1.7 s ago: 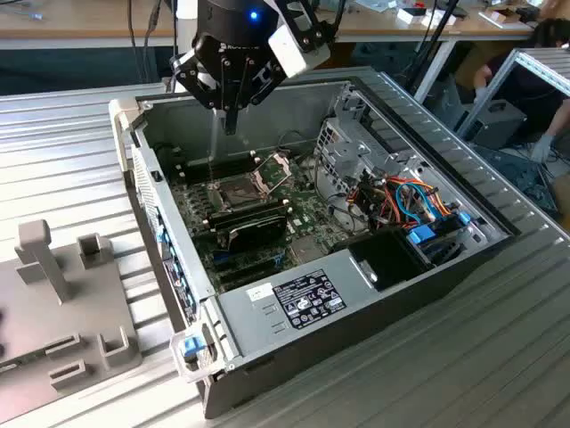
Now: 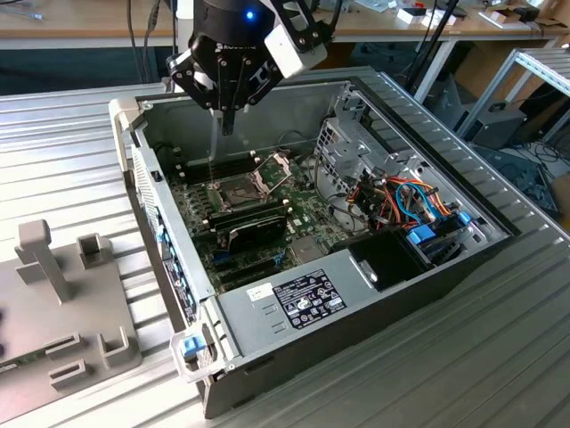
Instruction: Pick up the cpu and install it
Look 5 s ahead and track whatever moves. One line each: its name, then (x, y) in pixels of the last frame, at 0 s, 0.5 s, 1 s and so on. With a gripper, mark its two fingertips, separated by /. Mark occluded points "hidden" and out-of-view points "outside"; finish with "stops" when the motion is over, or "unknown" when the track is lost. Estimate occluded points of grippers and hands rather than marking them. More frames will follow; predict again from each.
gripper: (225, 131)/(225, 131) (223, 131)/(222, 131) (220, 131)/(220, 131) (217, 132)/(217, 132) (215, 132)/(214, 133) (214, 132)/(214, 133) (213, 133)/(212, 133) (210, 133)/(210, 133) stops

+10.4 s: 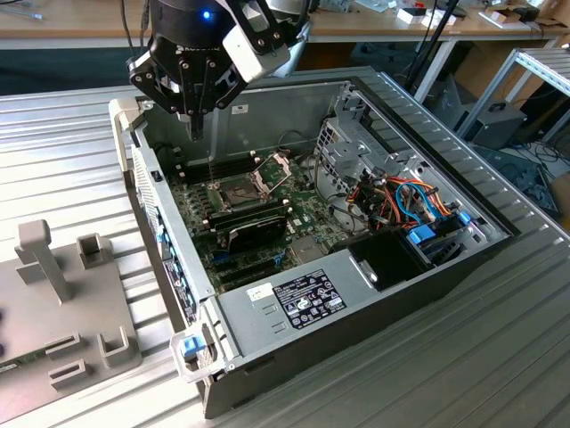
gripper: (196, 136)/(195, 136) (195, 136)/(195, 136) (195, 136)/(194, 136) (191, 137)/(191, 137) (185, 138)/(185, 138) (178, 139)/(177, 139) (171, 140)/(170, 141) (164, 142)/(164, 142) (162, 142)/(162, 142) stops

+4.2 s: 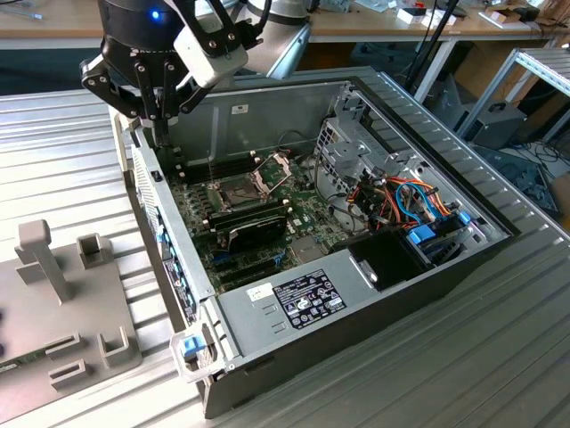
gripper: (162, 142)/(162, 142) (161, 142)/(161, 142) (157, 143)/(157, 143) (152, 144)/(152, 144) (147, 145)/(147, 145) (142, 146)/(141, 146) (139, 146)/(138, 146) (138, 146)/(138, 146) (137, 147)/(136, 147) (131, 148)/(130, 148) (112, 151)/(112, 151)

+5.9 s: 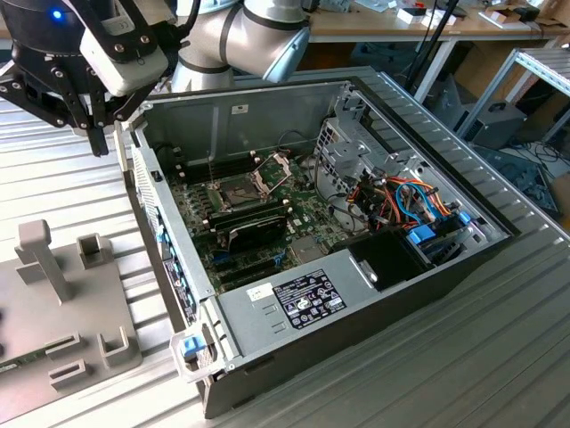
gripper: (103, 153)/(102, 153) (98, 154)/(98, 154) (98, 154)/(97, 154) (95, 154)/(95, 154) (94, 155)/(93, 155) (91, 155)/(90, 155) (90, 155)/(89, 155) (87, 156)/(86, 156) (81, 157)/(81, 157) (75, 158)/(74, 158) (67, 159)/(67, 159)

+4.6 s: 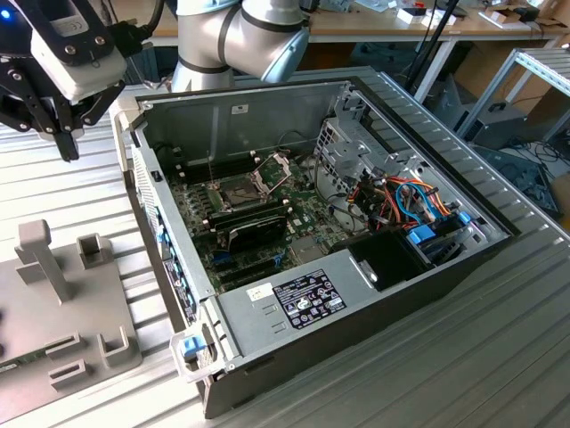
gripper: (74, 158)/(73, 158) (66, 160)/(66, 160) (61, 161)/(60, 161) (60, 161)/(59, 161) (58, 161)/(57, 161) (54, 162)/(53, 162) (49, 163)/(49, 163) (45, 163)/(45, 164) (45, 164)/(44, 164) (44, 164)/(44, 164) (39, 165)/(39, 165)

